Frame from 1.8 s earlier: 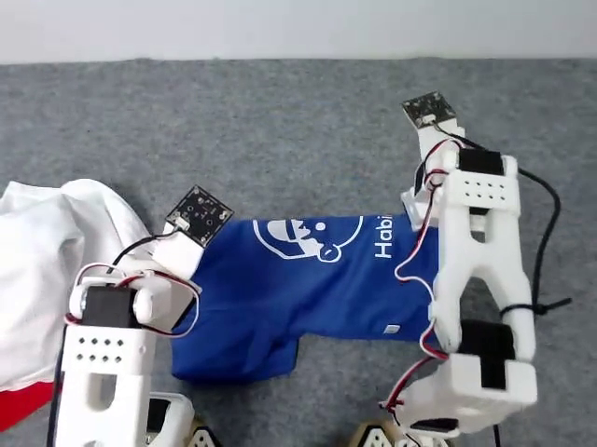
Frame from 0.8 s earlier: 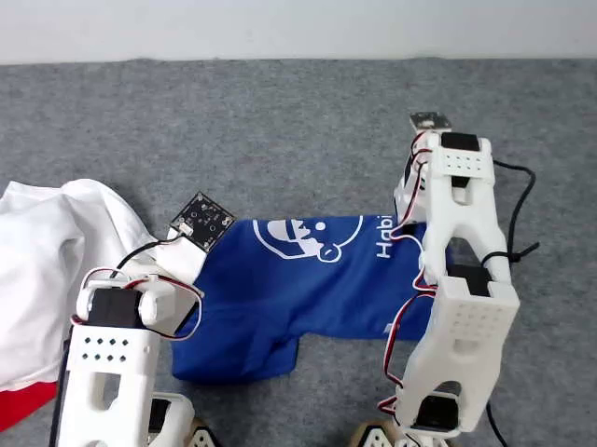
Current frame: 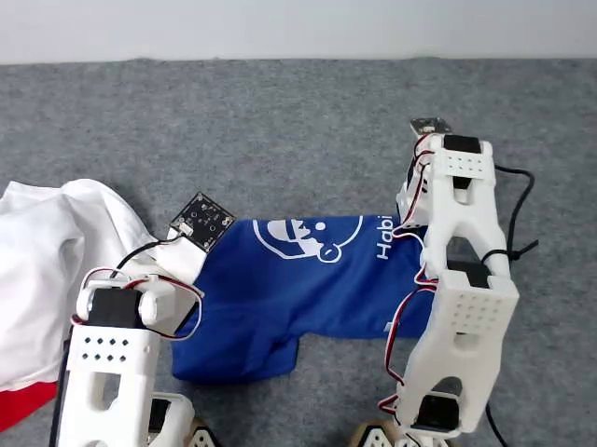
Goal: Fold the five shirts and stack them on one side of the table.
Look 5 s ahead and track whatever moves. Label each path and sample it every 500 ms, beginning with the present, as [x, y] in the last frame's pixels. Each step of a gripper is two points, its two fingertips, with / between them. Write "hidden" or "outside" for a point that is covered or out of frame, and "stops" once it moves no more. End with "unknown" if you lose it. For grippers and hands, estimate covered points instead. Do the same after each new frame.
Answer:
blue printed shirt: [304, 288] [306, 286] [309, 277] [310, 274] [309, 273] [309, 273] [309, 272] [310, 268] [313, 268] [317, 268] [321, 267]
right gripper: [418, 236]/[411, 236] [421, 223]/[414, 223] [424, 194]/[418, 196] [425, 181]/[419, 184] [417, 185]/[411, 188] [407, 193]/[401, 196] [400, 195]/[394, 198] [398, 188]/[392, 192] [422, 207]/[416, 209] [446, 226]/[440, 227] [470, 245]/[465, 244]

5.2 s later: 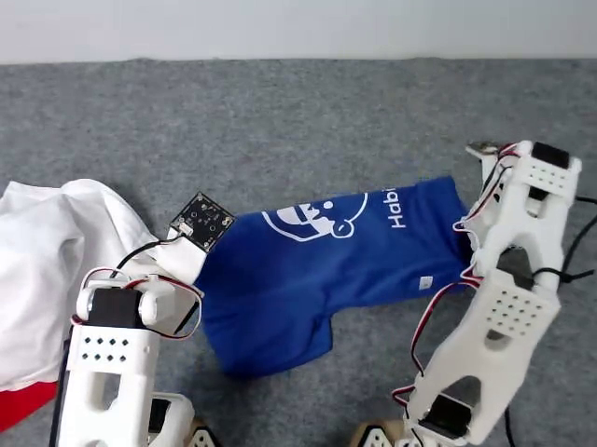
blue printed shirt: [325, 269] [335, 264] [335, 264] [335, 264] [335, 264] [335, 264] [333, 266] [338, 262] [345, 255] stops
left gripper: [204, 261]/[196, 251] [204, 261]/[195, 250] [155, 257]/[144, 250] [82, 291]/[70, 289] [85, 297]/[73, 294] stops
right gripper: [474, 251]/[468, 250] [505, 229]/[495, 229] [487, 201]/[478, 202] [377, 272]/[373, 285] [321, 318]/[321, 340] [295, 341]/[297, 365] [290, 345]/[292, 359] [283, 320]/[285, 327] [280, 279]/[280, 286] [279, 255]/[277, 262] [274, 252]/[270, 260]

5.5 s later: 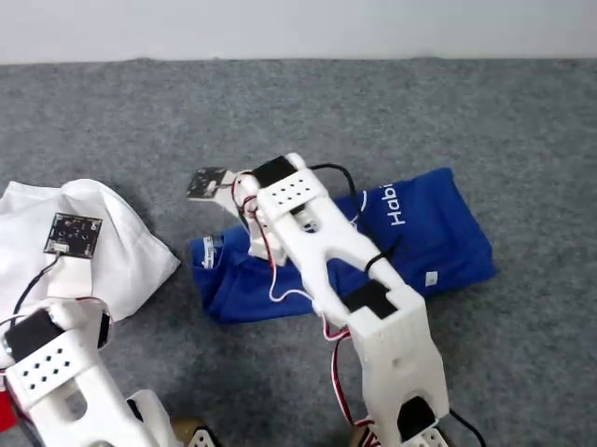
right gripper: [268, 248]/[263, 257] [255, 250]/[250, 261] [242, 252]/[236, 264] [234, 254]/[229, 266] [233, 255]/[229, 265] [232, 257]/[229, 264] [247, 225]/[243, 232] [241, 227]/[235, 236] [246, 245]/[240, 255] [262, 238]/[256, 247] [274, 238]/[269, 246]

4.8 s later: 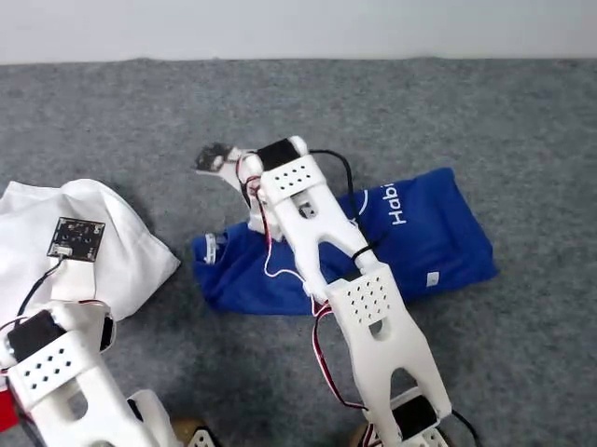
right gripper: [271, 235]/[266, 242] [278, 244]/[273, 251] [286, 249]/[280, 256] [293, 239]/[287, 247] [283, 247]/[277, 255] [265, 266]/[259, 273] [288, 255]/[282, 263] [303, 246]/[298, 253] [263, 273]/[257, 280] [258, 289]/[253, 296] [281, 252]/[275, 260]

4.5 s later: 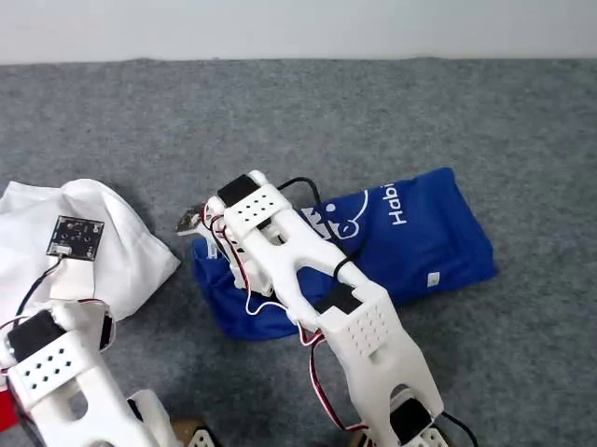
left gripper: [90, 302]/[77, 299] [90, 302]/[77, 299] [90, 302]/[77, 299] [90, 302]/[77, 299] [89, 302]/[76, 299] [84, 304]/[72, 302] [75, 308]/[63, 307] [75, 306]/[63, 305] [75, 306]/[63, 305] [78, 311]/[66, 309] [80, 313]/[68, 310]
right gripper: [258, 289]/[253, 296] [281, 252]/[275, 260] [296, 239]/[290, 247] [253, 233]/[247, 241] [229, 257]/[222, 266] [210, 287]/[204, 294] [205, 294]/[199, 301] [220, 283]/[215, 291] [229, 249]/[223, 257] [373, 202]/[362, 207] [451, 214]/[429, 214]

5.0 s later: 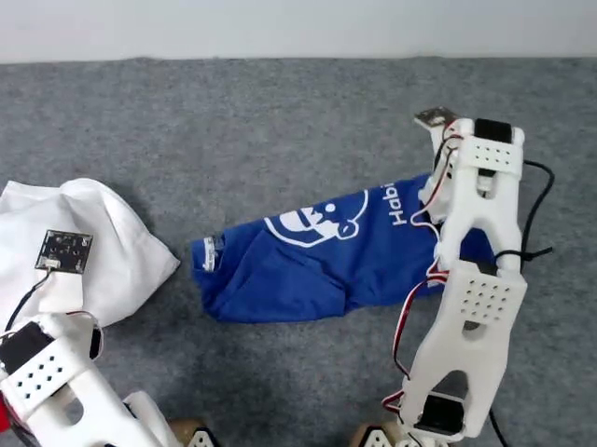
blue printed shirt: [348, 253] [348, 253] [348, 253] [406, 250] [411, 250] [371, 255] [342, 257] [330, 257] stops
right gripper: [451, 214]/[429, 214] [452, 218]/[438, 217] [453, 222]/[447, 221] [522, 222]/[516, 220] [522, 212]/[516, 210] [420, 210]/[413, 212] [339, 216]/[333, 220] [292, 234]/[286, 238] [274, 230]/[266, 237] [296, 213]/[283, 222] [379, 217]/[365, 223]

